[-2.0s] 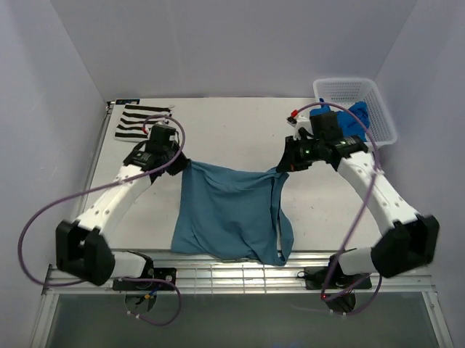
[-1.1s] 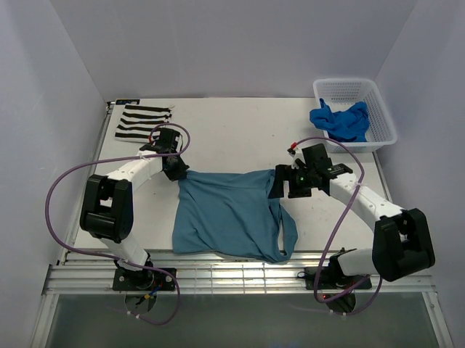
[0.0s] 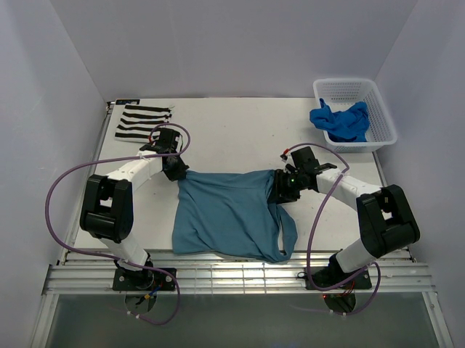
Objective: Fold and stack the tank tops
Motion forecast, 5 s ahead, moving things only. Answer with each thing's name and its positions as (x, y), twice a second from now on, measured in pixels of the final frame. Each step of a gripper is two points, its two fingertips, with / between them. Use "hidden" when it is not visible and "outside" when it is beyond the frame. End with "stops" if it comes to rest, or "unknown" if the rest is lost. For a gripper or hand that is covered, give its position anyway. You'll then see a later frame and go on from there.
teal tank top: (232, 216) (232, 216) (229, 206) (230, 168) (234, 181) (237, 194) (238, 189) (238, 183) (238, 180) stops
robot's left gripper: (184, 177)/(184, 177) (184, 177)/(184, 177) (173, 166)/(173, 166) (135, 133)/(135, 133) (116, 136)/(116, 136) (176, 153)/(176, 153) (168, 160)/(186, 148) (166, 220)/(185, 204) (176, 225)/(191, 212) (190, 217)/(191, 216) (188, 210)/(188, 210)
robot's right gripper: (268, 201)/(275, 202) (271, 200)/(271, 200) (290, 173)/(290, 173) (332, 131)/(332, 131) (363, 131)/(363, 131) (313, 149)/(314, 149) (298, 157)/(317, 159) (306, 207)/(327, 213) (304, 213)/(327, 214) (302, 209)/(326, 210) (312, 193)/(312, 193)

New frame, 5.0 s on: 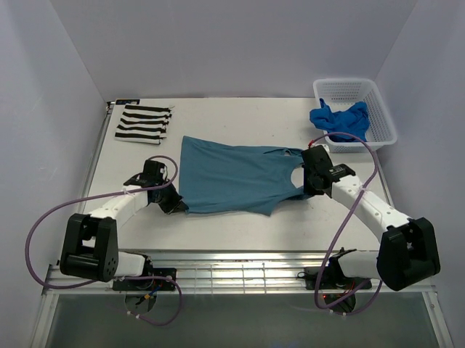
teal tank top: (238, 178) (239, 179) (239, 178) (239, 178) (238, 178) (237, 179) (244, 168) (254, 183) (245, 118) (239, 140) (232, 173)
robot's left gripper: (187, 208)/(187, 208) (187, 202)/(187, 202) (185, 200)/(185, 200) (183, 198)/(183, 198) (182, 205)/(182, 205) (182, 210)/(182, 210) (178, 175)/(178, 175) (169, 167)/(169, 167) (173, 87)/(173, 87) (176, 178)/(179, 176) (162, 186)/(181, 172)
robot's right gripper: (312, 190)/(312, 190) (315, 188)/(319, 189) (296, 187)/(315, 186) (304, 210)/(314, 214) (307, 207)/(314, 211) (307, 210)/(309, 211) (324, 165)/(324, 165) (346, 145)/(346, 145) (347, 90)/(347, 90) (318, 170)/(321, 173) (304, 175)/(322, 182)

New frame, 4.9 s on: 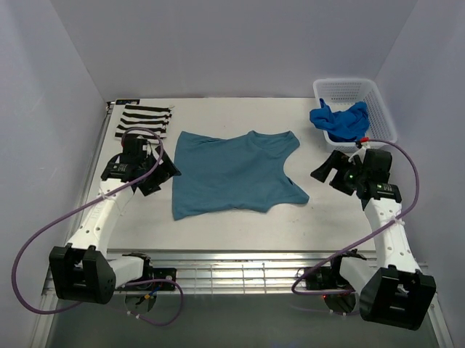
teal tank top: (232, 173) (232, 173) (235, 164) (237, 155) (238, 153) (238, 153) (238, 153) (237, 154) (238, 161) (241, 174) (242, 172)
robot's left gripper: (161, 187)/(180, 174) (175, 183)/(192, 170) (182, 171)/(197, 158) (184, 161)/(200, 148) (172, 186)/(188, 171) (179, 208)/(189, 198) (188, 197)/(188, 197) (183, 196)/(183, 196) (180, 196)/(180, 196) (179, 202)/(179, 202) (181, 190)/(181, 190)
robot's right gripper: (311, 174)/(329, 182) (268, 178)/(286, 181) (264, 163)/(282, 166) (269, 144)/(286, 146) (255, 169)/(275, 162) (257, 196)/(278, 192) (261, 190)/(271, 188) (266, 188)/(266, 188) (269, 193)/(269, 193) (275, 214)/(275, 214) (275, 200)/(275, 200)

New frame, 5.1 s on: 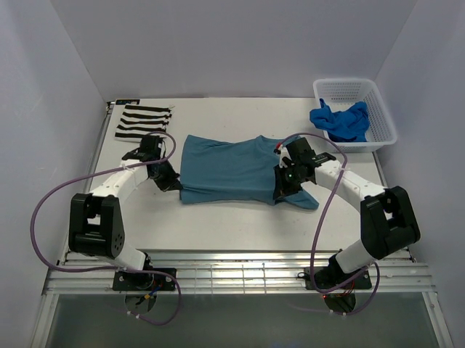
robot's left gripper: (182, 187)/(182, 187) (184, 182)/(184, 182) (183, 179)/(190, 175) (178, 174)/(196, 162) (187, 191)/(206, 180) (189, 194)/(208, 184) (189, 194)/(208, 183) (189, 193)/(208, 183) (190, 192)/(209, 182) (189, 191)/(208, 181) (186, 187)/(206, 177)
robot's right gripper: (274, 197)/(275, 197) (273, 188)/(274, 188) (271, 179)/(274, 179) (286, 188)/(301, 184) (302, 205)/(316, 196) (312, 193)/(312, 193) (318, 176)/(318, 176) (306, 172)/(317, 167) (278, 182)/(298, 174) (254, 197)/(272, 191) (258, 184)/(258, 184)

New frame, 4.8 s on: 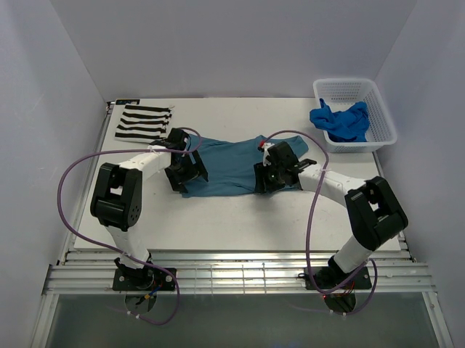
teal tank top: (243, 167) (243, 166) (243, 166) (243, 165) (243, 169) (243, 186) stops
robot's left gripper: (187, 190)/(206, 180) (185, 184)/(204, 174) (184, 182)/(203, 172) (185, 177)/(204, 167) (185, 189)/(204, 178) (178, 175)/(198, 163) (176, 159)/(193, 150) (189, 155)/(189, 155) (187, 157)/(187, 157) stops
robot's right gripper: (255, 190)/(265, 188) (259, 170)/(259, 170) (266, 162)/(272, 161) (260, 173)/(279, 170) (262, 191)/(279, 189) (263, 184)/(281, 180) (247, 153)/(266, 150) (246, 155)/(263, 154) (254, 155)/(261, 155) (256, 153)/(264, 153) (262, 158)/(262, 158)

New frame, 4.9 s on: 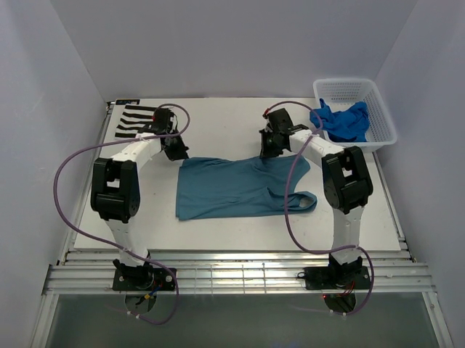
teal tank top: (243, 187) (245, 192) (248, 196) (248, 196) (248, 197) (221, 197) (219, 197) (218, 196) (218, 196) (220, 189) (221, 179)
robot's left gripper: (188, 157)/(188, 157) (184, 182)/(184, 182) (174, 208)/(184, 201) (177, 180)/(196, 167) (191, 201)/(210, 190) (193, 238)/(212, 224) (186, 220)/(208, 207) (162, 245)/(181, 230) (177, 248)/(185, 242) (186, 231)/(186, 231) (200, 189)/(200, 189)
robot's right gripper: (261, 157)/(261, 157) (269, 183)/(269, 183) (274, 205)/(277, 204) (265, 178)/(283, 177) (274, 214)/(293, 215) (246, 158)/(262, 157) (241, 166)/(257, 158) (207, 259)/(217, 235) (199, 263)/(209, 242) (207, 245)/(208, 244) (219, 203)/(219, 203)

